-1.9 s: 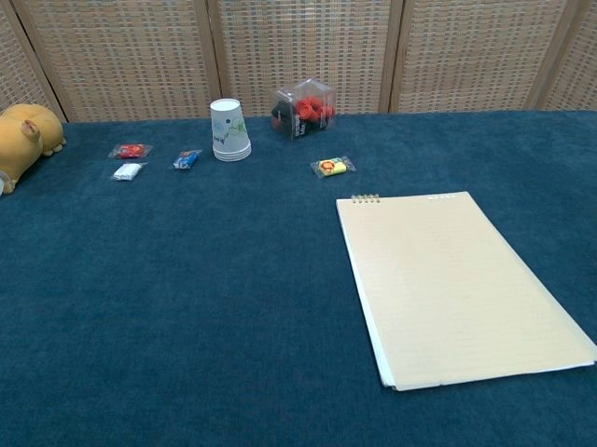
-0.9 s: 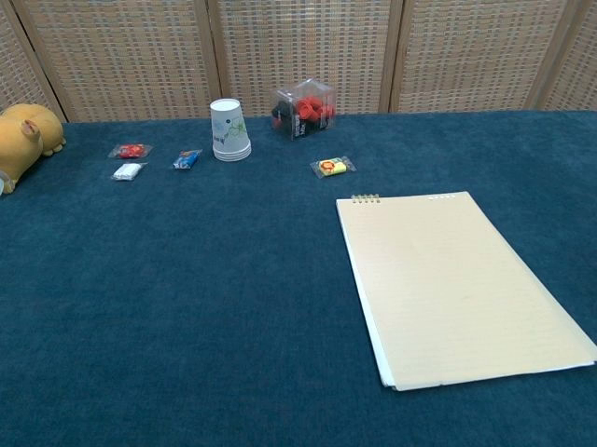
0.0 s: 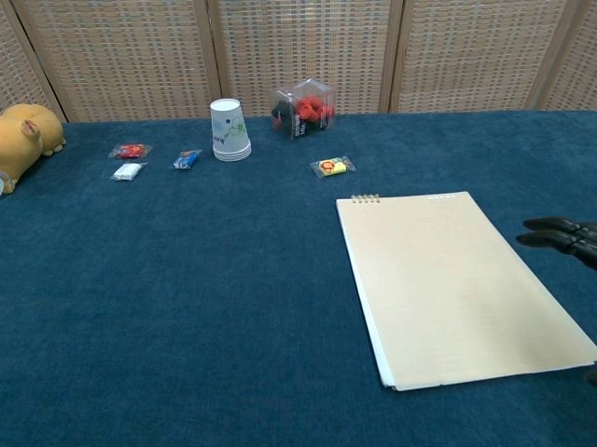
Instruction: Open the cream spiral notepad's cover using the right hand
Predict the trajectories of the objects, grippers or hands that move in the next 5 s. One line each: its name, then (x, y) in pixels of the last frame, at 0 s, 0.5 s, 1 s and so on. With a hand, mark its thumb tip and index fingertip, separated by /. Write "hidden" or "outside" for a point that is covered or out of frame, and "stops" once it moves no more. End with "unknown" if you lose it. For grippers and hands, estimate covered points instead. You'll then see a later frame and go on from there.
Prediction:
cream spiral notepad: (454, 291) (454, 291) (454, 291) (454, 290) (444, 281) (423, 253) (428, 264) (428, 264) (428, 264) (428, 264) (439, 275)
five-fingered robot hand: (585, 377)/(516, 238) (544, 376)/(488, 266) (530, 379)/(476, 277) (521, 375)/(471, 278) (506, 361)/(462, 275) (492, 311)/(450, 247) (481, 293)/(438, 223) (468, 288)/(423, 222) (456, 267)/(421, 224) (452, 241)/(456, 236) (479, 246)/(482, 234)

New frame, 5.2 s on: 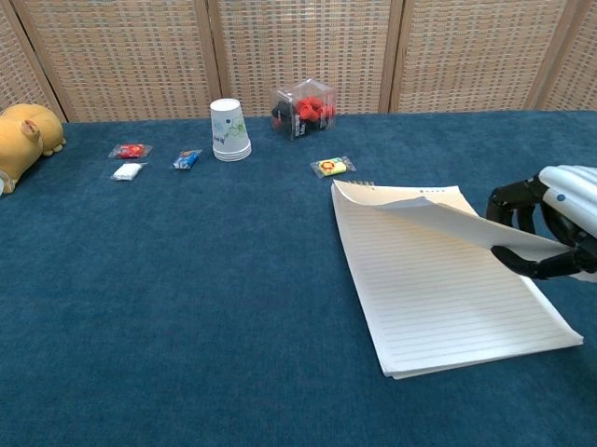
cream spiral notepad: (444, 280) (469, 310) (496, 335) (510, 345) (522, 349) (516, 334) (492, 293) (474, 277) (461, 267) (450, 258) (443, 258)
five-fingered robot hand: (492, 249)/(494, 233) (538, 289)/(539, 271) (590, 328)/(590, 308) outside outside outside (556, 181)/(554, 158) (494, 142)/(492, 122) (452, 106)/(450, 87) (415, 96)/(409, 69) (381, 112)/(362, 65)

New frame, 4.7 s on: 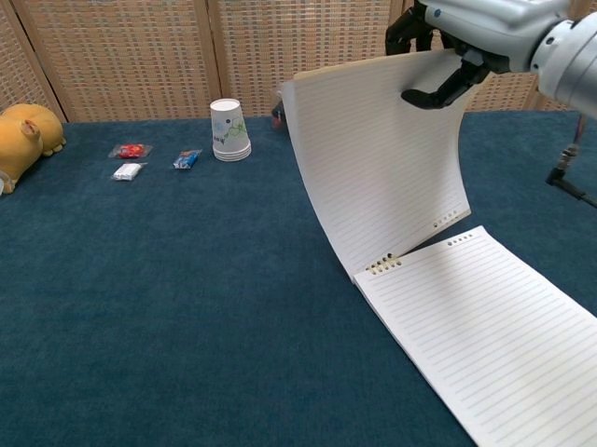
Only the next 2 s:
cream spiral notepad: (447, 256) (441, 258) (445, 278) (448, 287) (448, 288)
five-fingered robot hand: (401, 94)/(395, 65) (372, 121)/(346, 65) (368, 119)/(324, 29) (414, 133)/(364, 23) (536, 184)/(499, 66)

